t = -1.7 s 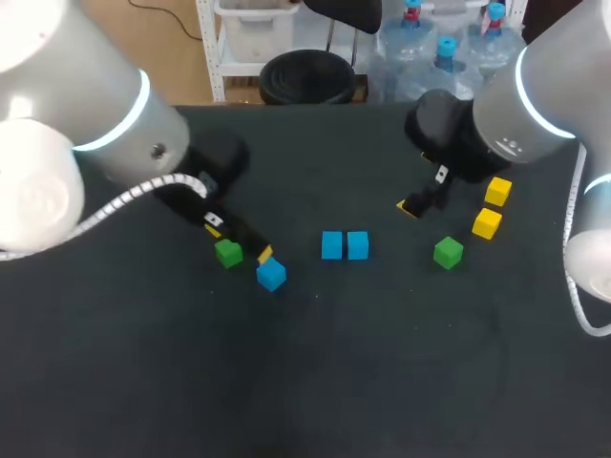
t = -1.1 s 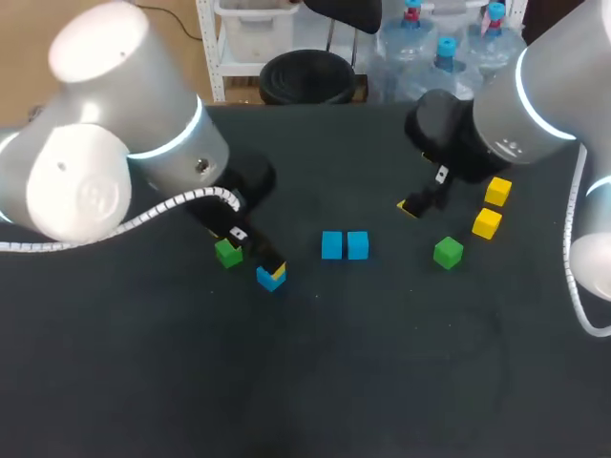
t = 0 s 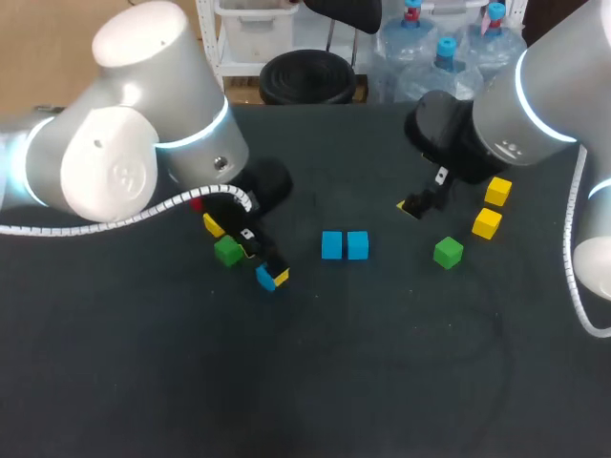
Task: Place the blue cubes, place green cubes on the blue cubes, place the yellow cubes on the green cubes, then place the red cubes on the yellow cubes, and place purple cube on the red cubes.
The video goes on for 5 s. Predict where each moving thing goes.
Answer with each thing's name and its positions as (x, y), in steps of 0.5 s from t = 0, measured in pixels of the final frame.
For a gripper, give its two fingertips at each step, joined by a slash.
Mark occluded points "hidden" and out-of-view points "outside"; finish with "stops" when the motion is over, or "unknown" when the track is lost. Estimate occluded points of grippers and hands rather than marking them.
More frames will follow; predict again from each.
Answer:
light blue cube: (271, 275) (270, 269) (269, 263) (269, 257) (285, 254) (297, 252) (303, 250) (304, 249) stops
robot's left gripper: (253, 254)/(279, 279) (261, 261)/(271, 271) (263, 253)/(269, 266) (265, 246)/(267, 260) (283, 243)/(284, 257) (296, 241)/(294, 255) (304, 240)/(302, 253) (306, 241)/(303, 253) (306, 237)/(304, 249) stops

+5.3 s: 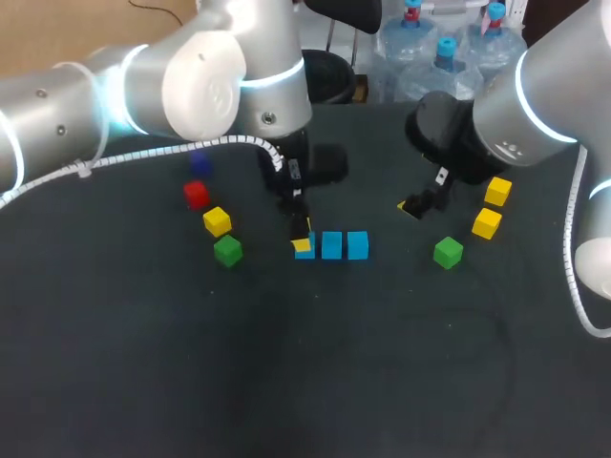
robot's left gripper: (305, 236)/(304, 247) (307, 236)/(307, 247) (307, 237)/(305, 248) (308, 234)/(306, 253) (307, 207)/(308, 239) (272, 166)/(277, 197) (216, 136)/(236, 164) (171, 123)/(203, 150) (162, 131)/(194, 166) (162, 131)/(195, 165) (171, 120)/(193, 162)

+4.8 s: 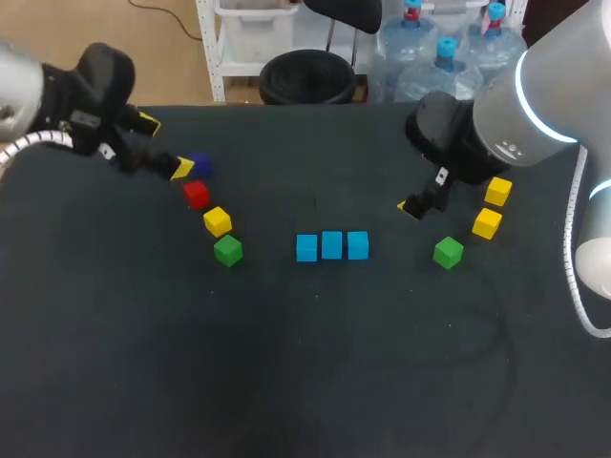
robot's left gripper: (156, 129)/(186, 167) (207, 139)/(217, 184) (221, 179)/(238, 213) (220, 204)/(248, 234) (222, 227)/(248, 256) (207, 237)/(239, 264) (217, 240)/(247, 268) (210, 236)/(241, 263) (208, 232)/(238, 260) (216, 229)/(247, 255) (212, 232)/(242, 255)

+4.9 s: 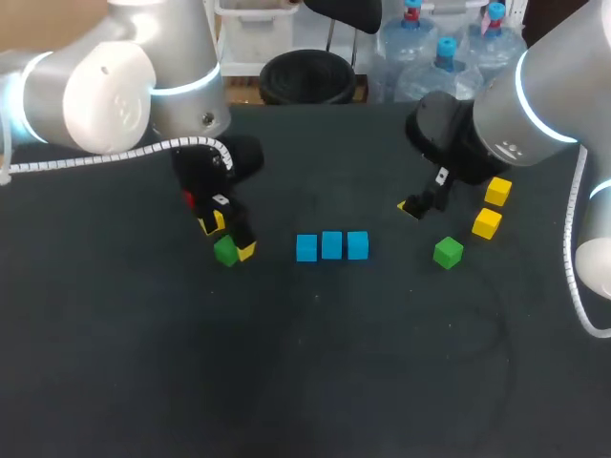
green cube: (228, 252) (227, 251) (237, 243) (250, 233) (274, 214) (288, 216) (302, 218) (312, 222) (316, 227) stops
robot's left gripper: (212, 231)/(243, 255) (220, 241)/(233, 250) (225, 241)/(234, 249) (248, 220)/(252, 230) (275, 201)/(276, 212) (291, 205)/(291, 215) (305, 206)/(306, 217) (314, 209)/(314, 219) (317, 216)/(318, 227) stops

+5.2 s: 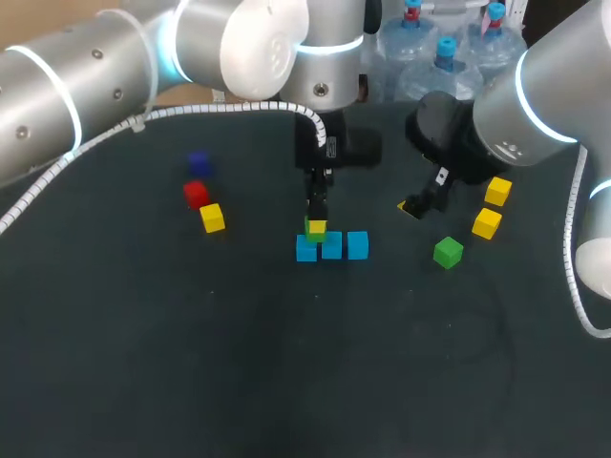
robot's left gripper: (317, 217)/(317, 228) (316, 219)/(317, 230) (316, 220)/(317, 231) (316, 220)/(317, 231) (316, 221)/(316, 232) (315, 215)/(317, 238) (315, 205)/(317, 238) (308, 167)/(309, 202) (262, 145)/(271, 183) (204, 165)/(223, 207) (167, 161)/(194, 210)

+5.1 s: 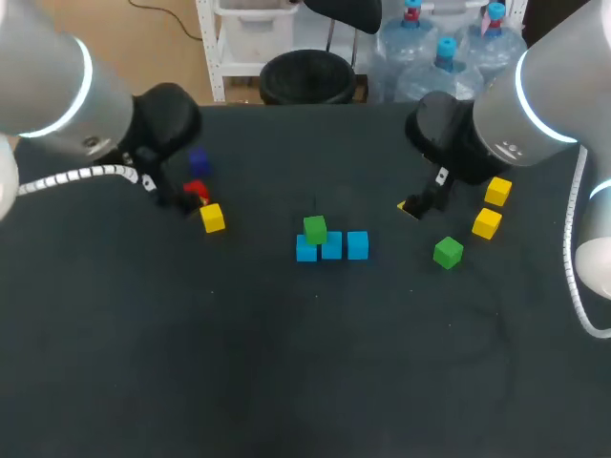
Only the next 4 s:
robot's left gripper: (172, 154)/(198, 203) (177, 142)/(203, 189) (192, 131)/(216, 179) (197, 128)/(218, 176) stops
robot's right gripper: (407, 207)/(430, 159) (407, 207)/(430, 159) (407, 207)/(430, 159) (407, 207)/(430, 159) (392, 223)/(409, 172) (420, 224)/(447, 181) (437, 255)/(466, 216) (435, 263)/(461, 230) (443, 253)/(452, 241)

